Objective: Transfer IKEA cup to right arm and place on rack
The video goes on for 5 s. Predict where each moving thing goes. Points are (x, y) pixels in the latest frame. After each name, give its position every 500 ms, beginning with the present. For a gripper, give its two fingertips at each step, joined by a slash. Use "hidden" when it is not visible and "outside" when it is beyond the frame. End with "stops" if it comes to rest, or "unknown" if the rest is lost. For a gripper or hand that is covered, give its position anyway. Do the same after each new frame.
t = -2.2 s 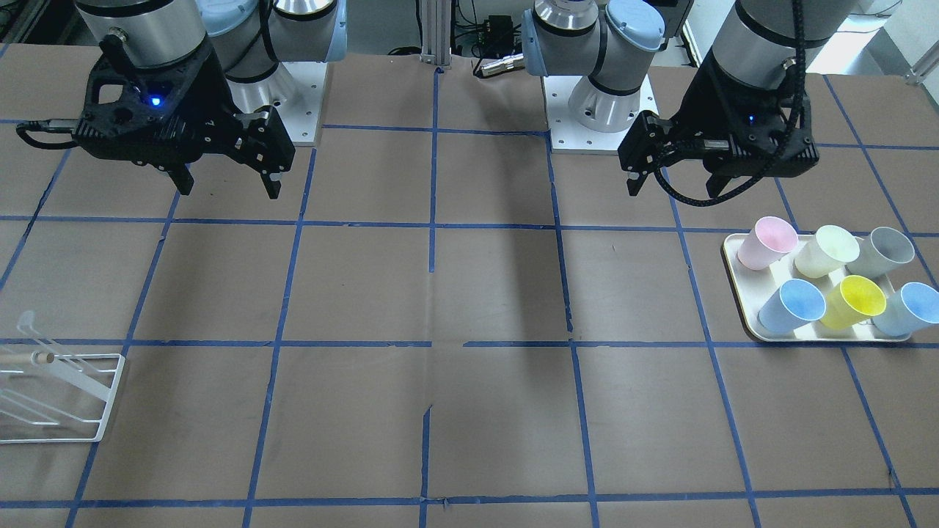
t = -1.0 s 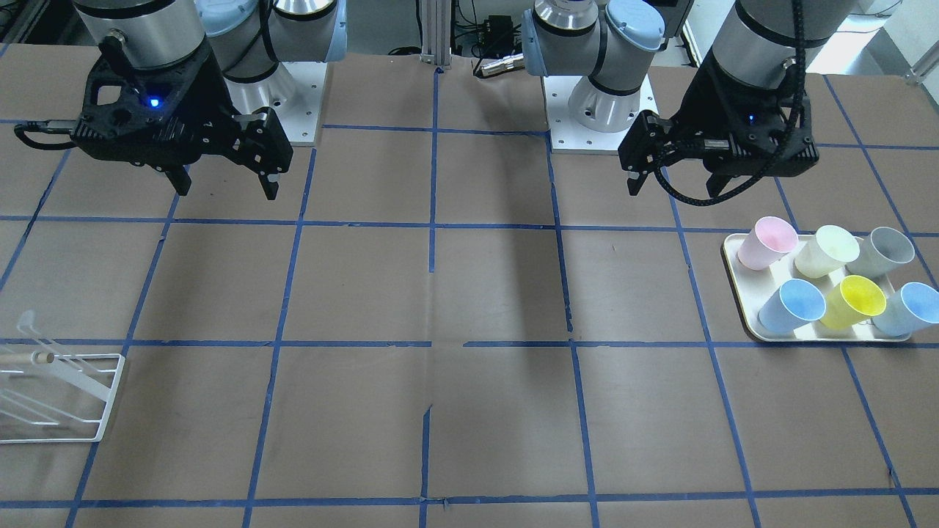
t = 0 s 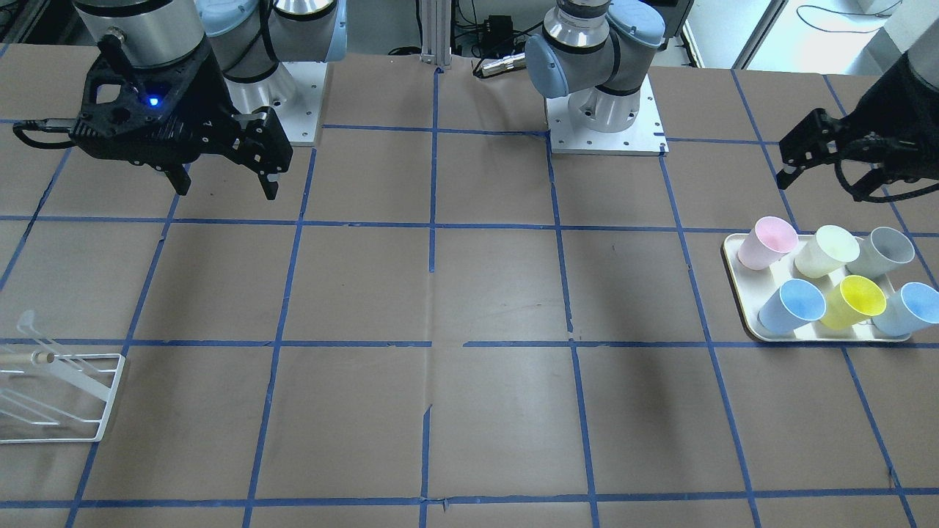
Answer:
grey plastic cup: (882, 252) (882, 252) (882, 252) (882, 252) (882, 252) (882, 252) (882, 252) (888, 248) (895, 243) (883, 241) (841, 241)
robot's left gripper: (852, 195)/(783, 185) (930, 205)/(868, 187) outside/(896, 213) outside/(903, 224) outside/(905, 236) outside/(895, 246) (924, 263)/(888, 249) (910, 260)/(894, 254) (908, 254)/(906, 254) outside outside

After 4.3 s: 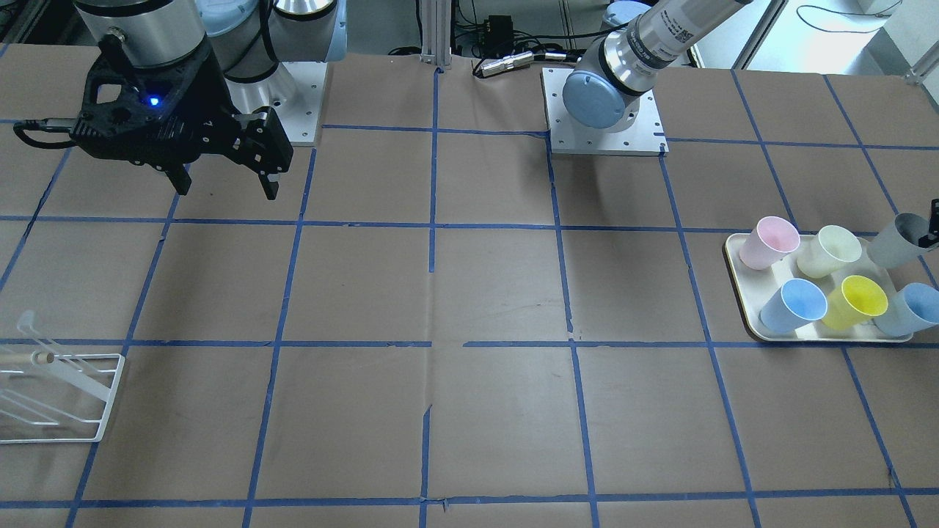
grey plastic cup: (899, 241) (857, 241) (815, 241) (752, 231) (615, 190) (479, 148) (382, 112) (332, 84) (283, 56) stops
robot's left gripper: (924, 246)/(923, 245) outside (920, 236)/(918, 234) (771, 256)/(770, 254) (591, 229)/(590, 227) (466, 177)/(466, 175) (383, 136)/(383, 134) (322, 103)/(322, 100) (299, 84)/(299, 82) stops
robot's right gripper: (269, 194)/(190, 190) (269, 194)/(190, 190) (269, 194)/(190, 190) (260, 195)/(182, 190) (210, 175)/(144, 171) (157, 145)/(117, 144) (141, 99)/(138, 104) (171, 66)/(184, 74) (221, 51)/(232, 59) (244, 47)/(249, 55) (249, 46)/(253, 54)

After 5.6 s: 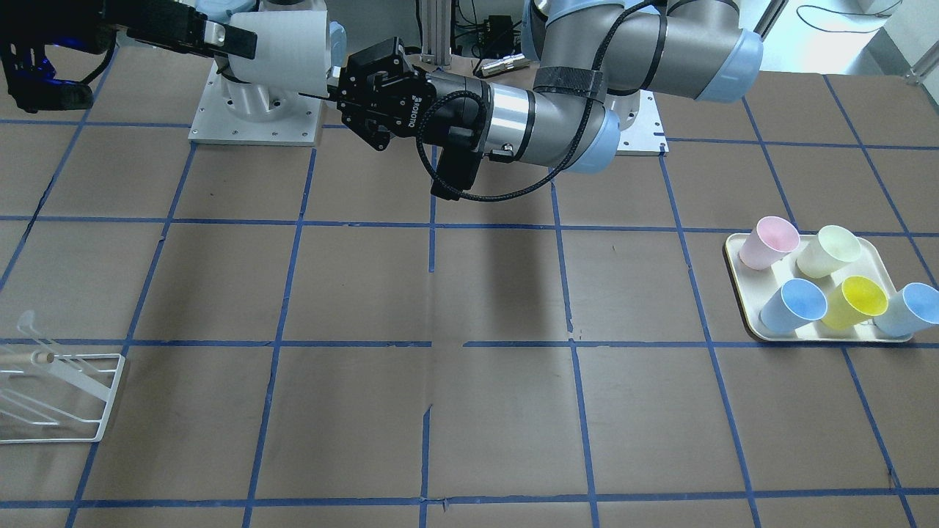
grey plastic cup: (279, 53) (280, 51) (274, 55) (254, 68) (188, 108) (122, 155) (55, 219) (28, 267) (26, 306) (31, 317) (36, 326)
robot's left gripper: (297, 82)/(297, 79) (297, 84)/(297, 71) (309, 98)/(309, 48) (357, 134)/(354, 85) (460, 188)/(449, 143) (566, 226)/(537, 190) (650, 257)/(598, 233) (679, 251)/(613, 240) (671, 214)/(601, 206) (686, 206)/(615, 199) (696, 198)/(626, 192)
robot's right gripper: (253, 48)/(256, 55) (259, 51)/(261, 56) (255, 53)/(257, 59) (238, 59)/(239, 65) (189, 91)/(175, 96) (107, 146)/(70, 142) (26, 209)/outside (15, 260)/outside (22, 294)/outside (21, 312)/outside (35, 323)/outside

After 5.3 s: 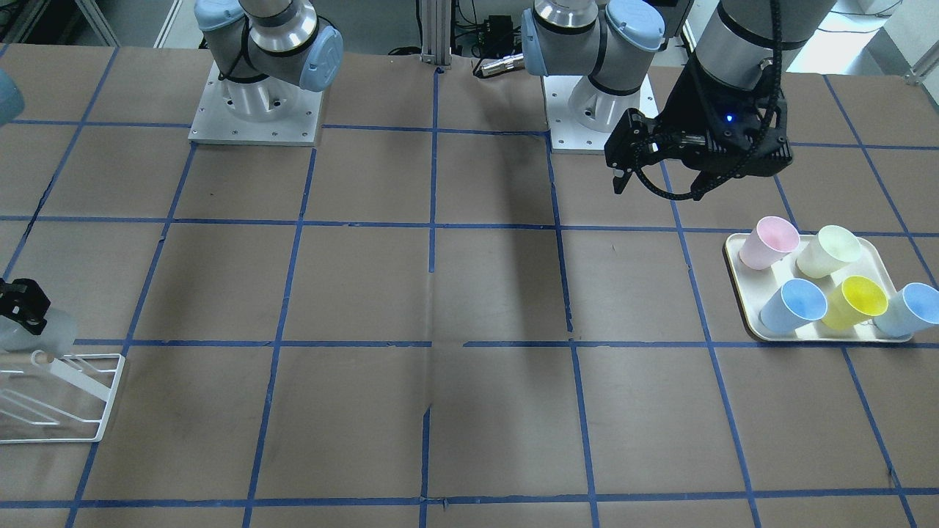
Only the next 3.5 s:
robot's right gripper: (39, 327)/outside (42, 320)/outside (28, 263)/outside (45, 178)/outside (149, 161)/(65, 159) (249, 169)/(172, 171) (255, 185)/(175, 185) (241, 185)/(158, 182)

